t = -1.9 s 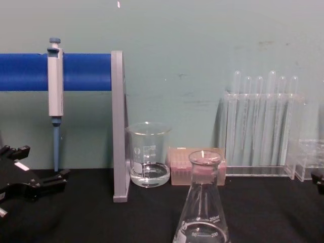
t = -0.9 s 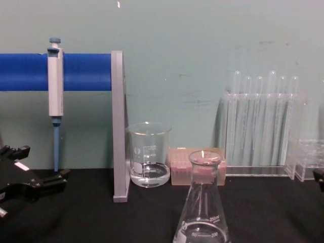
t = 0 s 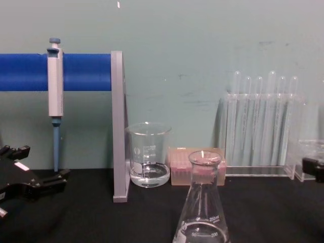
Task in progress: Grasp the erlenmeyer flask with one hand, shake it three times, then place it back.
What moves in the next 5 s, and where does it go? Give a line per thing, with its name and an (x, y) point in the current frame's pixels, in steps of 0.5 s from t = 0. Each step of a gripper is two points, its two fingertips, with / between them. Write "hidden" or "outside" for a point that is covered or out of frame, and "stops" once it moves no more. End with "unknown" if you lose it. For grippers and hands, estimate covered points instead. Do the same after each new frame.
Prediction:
robot's right gripper: (306, 164)/outside (271, 173)/(297, 149) (241, 182)/(263, 156) (219, 189)/(240, 164) (204, 185)/(227, 162) (194, 184)/(217, 163) (190, 184)/(213, 163) (188, 185)/(210, 165) (187, 183)/(209, 163) stops

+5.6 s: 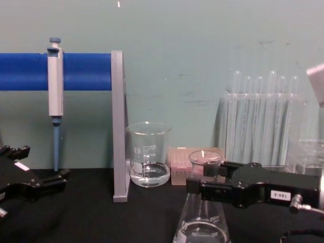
glass erlenmeyer flask: (202, 212) (202, 211) (203, 209) (217, 174) (228, 135) (223, 126) (209, 120) (156, 129) (157, 127) (227, 109) (273, 102)
robot's right gripper: (187, 181)/(205, 166) (192, 178)/(201, 169) (192, 178)/(201, 169) (205, 142)/(216, 136) (239, 87)/(254, 84) (246, 79)/(262, 77) (198, 84)/(213, 79) (144, 90)/(157, 83) (146, 90)/(160, 82) (220, 75)/(236, 68) (292, 69)/(309, 64)

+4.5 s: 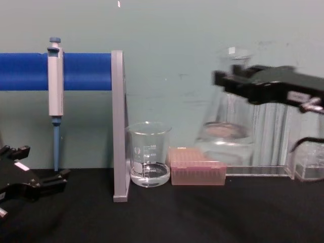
glass erlenmeyer flask: (227, 109) (273, 102) (266, 105) (189, 118) (166, 126) (231, 110) (277, 101) (244, 109) (223, 119) (208, 131) (200, 150)
robot's right gripper: (220, 75)/(236, 68) (292, 69)/(309, 64) (261, 73)/(278, 68) (179, 82)/(193, 75) (156, 88)/(170, 80) (220, 75)/(235, 69) (287, 66)/(303, 61) (249, 74)/(264, 69) (199, 83)/(212, 78) (193, 90)/(206, 85) (191, 113)/(203, 106)

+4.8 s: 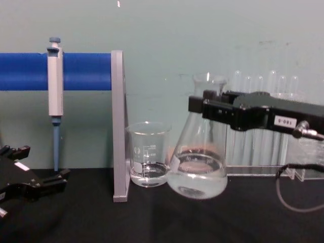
glass erlenmeyer flask: (199, 138) (202, 169) (203, 191) (203, 202) (203, 210) (205, 216) (206, 219) stops
robot's right gripper: (192, 102)/(204, 96) (191, 135)/(202, 127) (191, 161)/(201, 151) (192, 173)/(202, 162) (193, 175)/(202, 165) (194, 182)/(203, 172) (195, 186)/(204, 176) (195, 187)/(204, 177) (195, 187)/(204, 178) (192, 193)/(207, 177) (190, 195)/(210, 173)

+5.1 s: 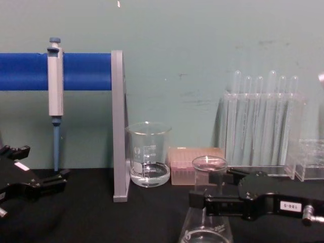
robot's right gripper: (190, 195)/(210, 173) (190, 195)/(210, 173) (205, 199)/(223, 177) (253, 201)/(271, 181) (262, 161)/(292, 150) (271, 147)/(306, 141) (272, 171)/(308, 164) (271, 174)/(307, 168) stops

